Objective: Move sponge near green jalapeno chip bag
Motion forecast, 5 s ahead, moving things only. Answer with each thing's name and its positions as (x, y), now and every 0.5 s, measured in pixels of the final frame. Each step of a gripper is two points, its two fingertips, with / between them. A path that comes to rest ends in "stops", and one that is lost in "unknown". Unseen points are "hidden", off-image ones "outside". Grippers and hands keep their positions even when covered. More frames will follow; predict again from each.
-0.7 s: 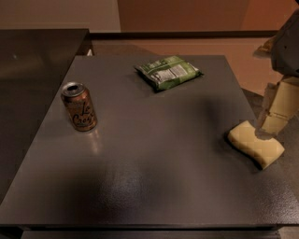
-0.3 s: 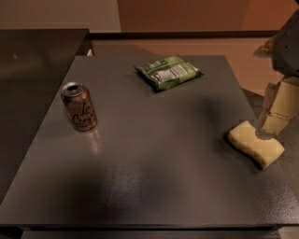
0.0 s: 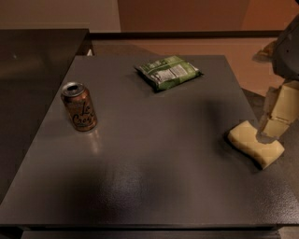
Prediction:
yellow sponge: (255, 144) (255, 144) (255, 144) (255, 144) (255, 144) (255, 143) (253, 140) (248, 126) (234, 108) (220, 94) (212, 88)
robot gripper: (264, 140)/(255, 58) (261, 160)/(256, 80) (259, 174)/(258, 98) (258, 179)/(261, 107) (258, 179)/(263, 116) (258, 172)/(262, 124) (257, 157)/(258, 132) (252, 141)/(253, 118) (238, 123)/(241, 101) (224, 109)/(228, 88) (216, 102)/(220, 82)

